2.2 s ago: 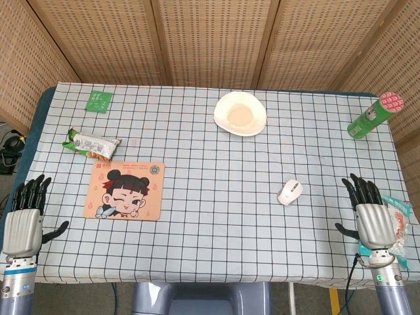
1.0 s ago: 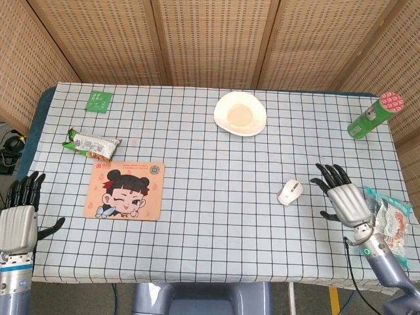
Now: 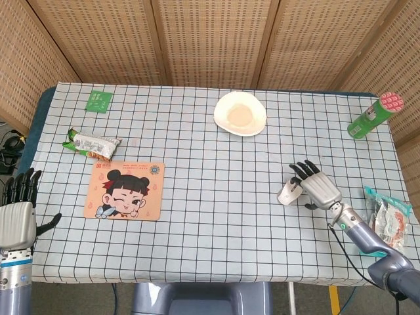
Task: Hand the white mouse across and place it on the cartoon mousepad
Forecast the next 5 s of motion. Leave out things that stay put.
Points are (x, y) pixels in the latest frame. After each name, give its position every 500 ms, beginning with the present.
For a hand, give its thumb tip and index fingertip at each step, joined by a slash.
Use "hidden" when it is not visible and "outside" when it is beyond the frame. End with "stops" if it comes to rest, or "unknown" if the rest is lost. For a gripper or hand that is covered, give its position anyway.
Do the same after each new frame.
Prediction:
white computer mouse: (290, 192) (291, 193) (284, 193) (258, 196) (224, 201) (211, 207) (204, 216) (202, 219) stops
left robot hand: (60, 215)/(41, 171) (62, 215)/(43, 172) (62, 214)/(43, 172) (60, 214)/(40, 171) (58, 213)/(37, 171) (59, 214)/(38, 171) (58, 213)/(37, 171) (58, 213)/(37, 171) (60, 214)/(39, 171) (65, 214)/(47, 171) (90, 210)/(85, 169)
right robot hand: (305, 205)/(291, 182) (297, 205)/(284, 184) (289, 204)/(276, 184) (263, 206)/(248, 188) (229, 211)/(211, 195) (217, 214)/(196, 203) (211, 223)/(188, 215) (210, 226)/(185, 217) (238, 208)/(217, 188) (286, 192)/(277, 159) (324, 194)/(329, 156)

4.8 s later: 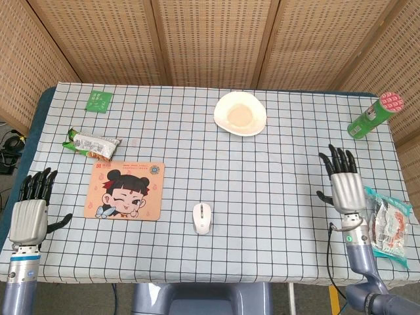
white computer mouse: (202, 219) (202, 219) (202, 219) (202, 219) (202, 219) (200, 218) (194, 215) (173, 204) (137, 200) (121, 199) (129, 198)
left robot hand: (71, 215)/(56, 171) (118, 203)/(129, 165) (163, 217)/(193, 193) (185, 220)/(212, 205) (194, 223)/(221, 210) (193, 224)/(218, 212) (187, 222)/(209, 211) (166, 212)/(186, 200) (129, 210)/(150, 197) (112, 211)/(134, 198) (118, 213)/(142, 198)
right robot hand: (318, 192)/(320, 154) (334, 198)/(343, 159) (342, 193)/(355, 154) (347, 191)/(361, 151) (350, 189)/(366, 150) (351, 187)/(368, 150) stops

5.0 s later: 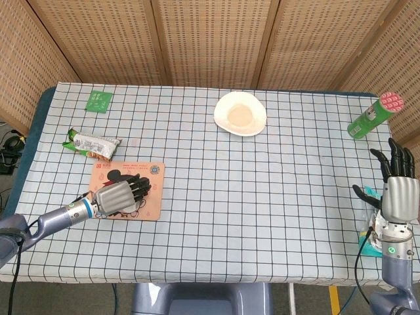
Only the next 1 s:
left robot hand: (118, 213)/(142, 198) (115, 201)/(144, 181) (108, 210)/(116, 177)
right robot hand: (354, 186)/(371, 150) (352, 186)/(369, 150) (342, 198)/(351, 161)

